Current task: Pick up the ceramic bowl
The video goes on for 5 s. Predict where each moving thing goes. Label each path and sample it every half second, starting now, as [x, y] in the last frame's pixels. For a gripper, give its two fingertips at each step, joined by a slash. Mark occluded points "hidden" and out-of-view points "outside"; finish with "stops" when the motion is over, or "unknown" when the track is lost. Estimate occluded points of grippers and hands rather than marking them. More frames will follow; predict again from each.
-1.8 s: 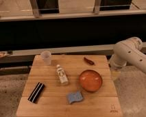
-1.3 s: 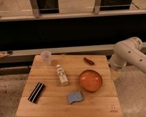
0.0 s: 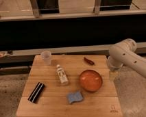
robot's right gripper: [111, 85]/[106, 69] [111, 85]/[103, 70] [110, 86]/[101, 71] [111, 86]/[100, 72] [112, 87]/[99, 74] [112, 88]/[98, 76] [112, 88]/[97, 78] [111, 88]/[96, 79] [109, 89]/[94, 80] [108, 89]/[92, 82] [107, 90]/[92, 84]

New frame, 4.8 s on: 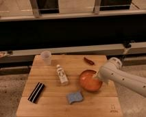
robot's right gripper: [107, 90]/[92, 83] [107, 90]/[91, 84] [105, 90]/[90, 85] [104, 90]/[89, 86] [102, 91]/[87, 86] [102, 91]/[86, 87] [101, 91]/[86, 88] [101, 91]/[85, 88] [100, 92]/[85, 88] stops

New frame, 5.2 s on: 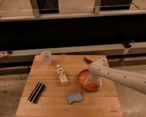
orange ceramic bowl: [89, 80] [87, 79] [84, 77] [81, 82] [81, 82] [80, 81] [80, 81] [80, 81] [81, 80] stops
robot's right gripper: [100, 92]/[84, 89] [97, 92]/[86, 90] [95, 92]/[87, 91] [92, 91]/[91, 90] [92, 89]/[91, 89] [91, 88]/[90, 88] [91, 87]/[90, 87] [92, 87]/[90, 86] [92, 86]/[90, 86] [92, 86]/[91, 86] [93, 86]/[92, 86]

